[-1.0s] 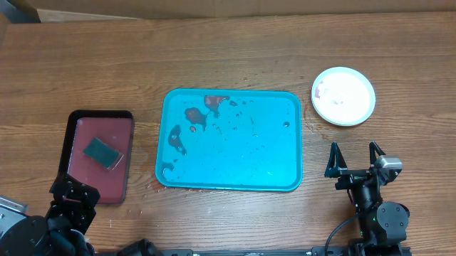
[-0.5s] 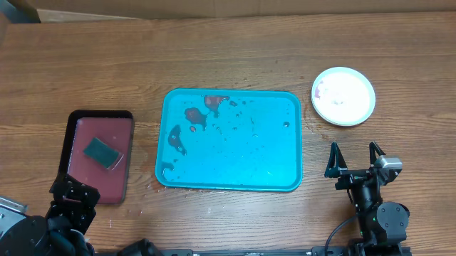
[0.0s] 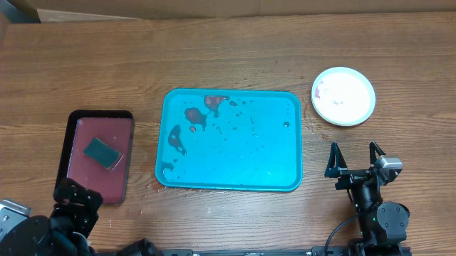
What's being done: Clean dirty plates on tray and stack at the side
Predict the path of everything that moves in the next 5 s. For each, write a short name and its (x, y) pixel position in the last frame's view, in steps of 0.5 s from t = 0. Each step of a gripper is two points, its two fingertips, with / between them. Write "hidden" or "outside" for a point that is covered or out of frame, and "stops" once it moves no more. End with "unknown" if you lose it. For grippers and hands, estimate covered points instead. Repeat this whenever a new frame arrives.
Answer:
robot's left gripper: (43, 226)/(68, 180) (83, 156)/(121, 135) (116, 139)/(152, 130) (120, 147)/(155, 141) (126, 153)/(161, 148) (128, 151)/(165, 149) stops

